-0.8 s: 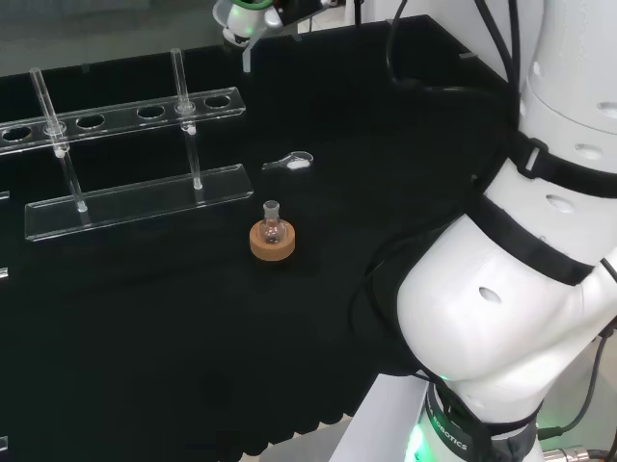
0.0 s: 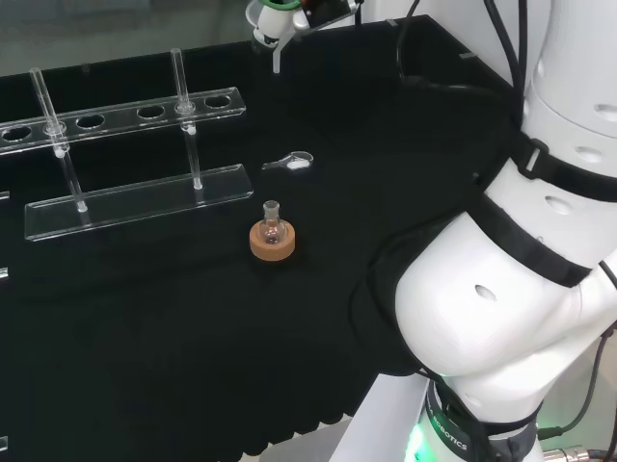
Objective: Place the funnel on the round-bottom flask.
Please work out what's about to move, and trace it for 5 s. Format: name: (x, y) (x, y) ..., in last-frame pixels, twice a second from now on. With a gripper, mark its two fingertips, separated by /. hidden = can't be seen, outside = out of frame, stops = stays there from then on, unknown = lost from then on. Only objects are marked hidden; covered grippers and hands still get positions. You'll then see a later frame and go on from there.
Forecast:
translucent plastic funnel: (270, 30) (298, 31) (313, 42) (283, 87) (276, 115) (268, 140) (263, 157) (261, 166) (263, 169) (264, 171) (264, 175)
robot gripper: (262, 49)/(273, 23) (287, 49)/(299, 24) (301, 58)/(314, 34) (274, 105)/(286, 80) (267, 134)/(279, 108) (259, 160)/(271, 134) (255, 176)/(266, 150) (254, 184)/(265, 158) (255, 187)/(267, 161) stops

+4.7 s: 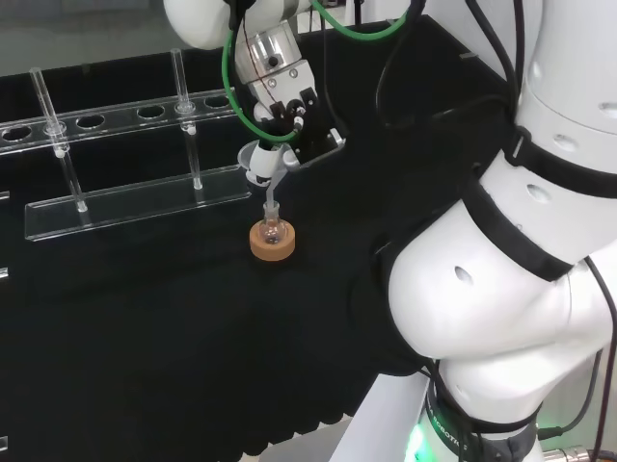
translucent plastic funnel: (263, 171) (265, 178) (266, 184) (266, 187) stops
robot gripper: (255, 188)/(267, 162) (257, 194)/(268, 168) (258, 200)/(269, 174) (257, 202)/(269, 176) (255, 204)/(267, 178) (254, 205)/(265, 180) (254, 206)/(265, 180) (254, 208)/(264, 181) (254, 209)/(264, 182) stops

